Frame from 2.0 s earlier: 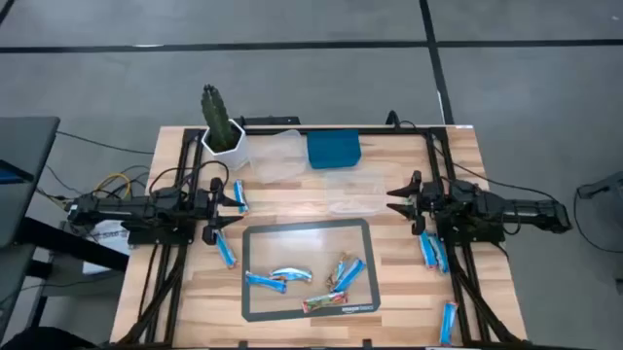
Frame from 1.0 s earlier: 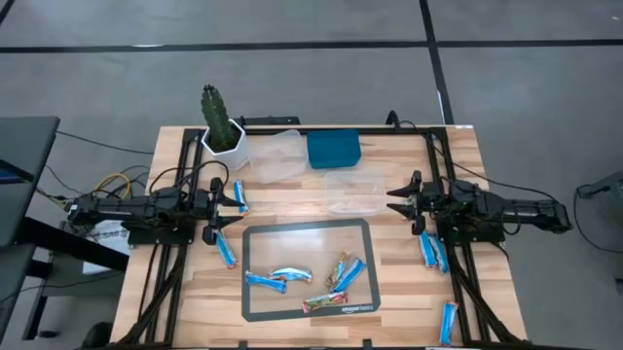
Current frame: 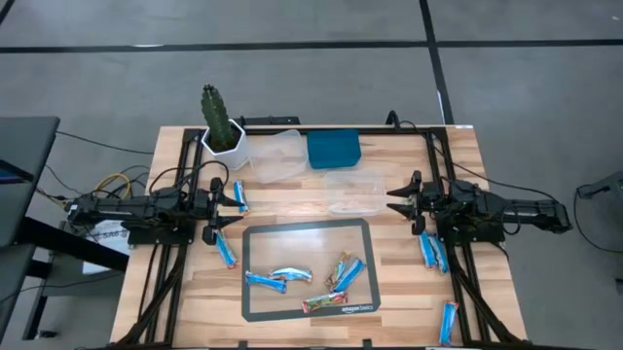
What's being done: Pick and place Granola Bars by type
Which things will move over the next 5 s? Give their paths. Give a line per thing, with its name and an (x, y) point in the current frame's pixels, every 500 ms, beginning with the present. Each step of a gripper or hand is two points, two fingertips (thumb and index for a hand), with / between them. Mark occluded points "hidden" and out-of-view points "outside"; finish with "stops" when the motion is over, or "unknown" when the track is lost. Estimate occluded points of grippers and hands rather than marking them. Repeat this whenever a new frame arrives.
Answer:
robot's left gripper: (245, 206)/(244, 216) (245, 209)/(243, 219) (244, 196)/(245, 206) (241, 183)/(246, 190) (230, 194)/(237, 198) (231, 193)/(239, 196) (233, 191)/(246, 194) (235, 194)/(248, 197) (241, 197)/(246, 198) (246, 198)/(248, 199) (248, 181)/(250, 182)

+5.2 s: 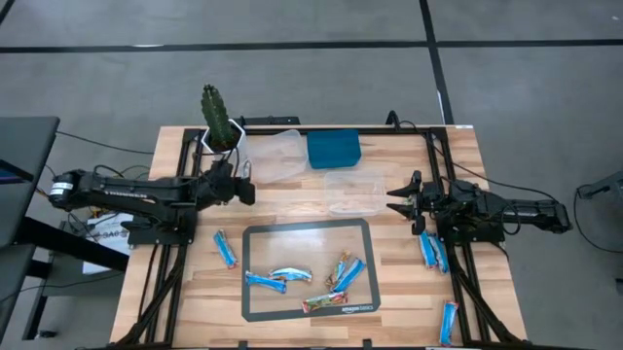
granola bar with blue-backed wrapper: (245, 180) (255, 173) (264, 166) (274, 158) hidden hidden hidden (273, 159) stops
robot's left gripper: (248, 177)/(250, 178) (264, 158)/(266, 159) (279, 150)/(281, 152) (275, 149)/(276, 151) (276, 150)/(279, 155) (277, 151)/(281, 157) (279, 165)/(282, 171) (271, 214)/(272, 221) (262, 244)/(260, 251) (265, 244)/(264, 251) (282, 264)/(280, 272)

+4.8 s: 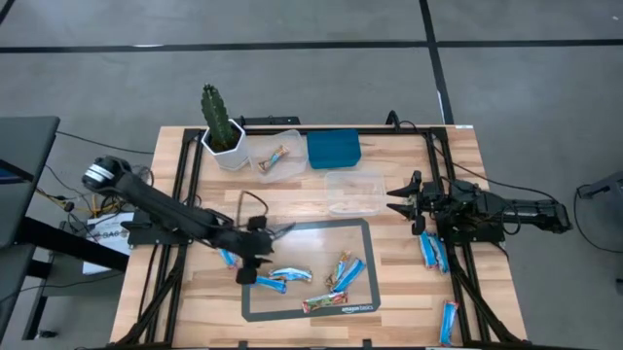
robot's left gripper: (274, 254)/(272, 261) (288, 270)/(286, 277) (292, 265)/(289, 279) (292, 265)/(290, 278) (292, 268)/(291, 278) (291, 273)/(291, 276) (296, 267)/(296, 269) (295, 264)/(295, 267) (296, 265)/(294, 279) (298, 266)/(296, 280) (295, 273)/(295, 274)

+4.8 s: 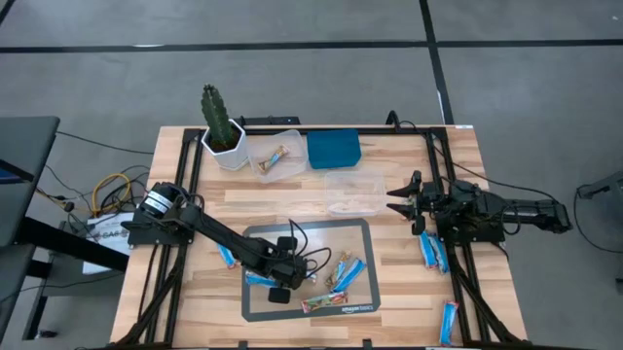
blue and silver granola bar: (296, 274) (296, 274) (303, 255) (288, 193) (269, 148) (275, 148) (281, 152) (283, 160) (282, 164) stops
robot's left gripper: (296, 270)/(295, 276) (296, 273)/(296, 274) (303, 257)/(303, 257) (289, 191)/(289, 191) (266, 149)/(267, 150) (268, 144)/(269, 145) (276, 156)/(276, 156) (277, 157)/(279, 161) (276, 154)/(279, 161) (271, 186)/(273, 193) (260, 254)/(258, 262)

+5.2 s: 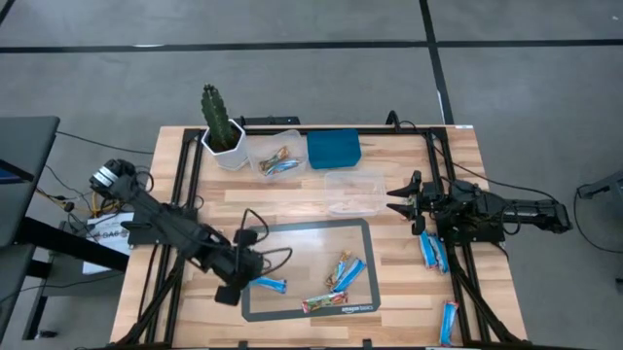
blue granola bar: (266, 282) (266, 282) hidden hidden hidden hidden (280, 262) (294, 207) (300, 164) (308, 127) (321, 113)
robot's left gripper: (255, 268)/(253, 276) (260, 272)/(257, 284) (269, 274)/(264, 290) (269, 274)/(265, 287) (268, 279)/(267, 283) (269, 281)/(269, 282) (280, 269)/(280, 270) (304, 205)/(304, 205) (303, 163)/(303, 164) (310, 127)/(311, 127) (319, 109)/(319, 110)

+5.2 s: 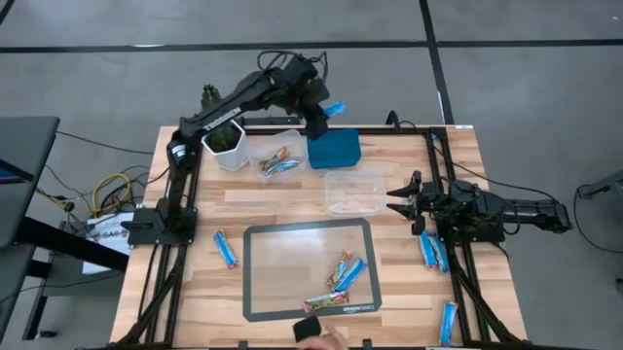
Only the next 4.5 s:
blue granola bar: (326, 114) (330, 127) (332, 135) (333, 139) (334, 143) stops
human hand: (315, 348)/(298, 345) (339, 348)/(320, 329) (343, 346)/(328, 322) (336, 347)/(320, 332) (328, 348)/(312, 341) (324, 348)/(308, 347) outside outside outside outside
robot's left gripper: (326, 117)/(327, 117) (330, 130)/(331, 131) (331, 134)/(332, 136) (330, 134)/(332, 139) (330, 132)/(332, 135) (330, 125)/(330, 129) (303, 138)/(304, 142) (258, 183)/(259, 187) (237, 215)/(238, 218) (227, 233)/(229, 235)

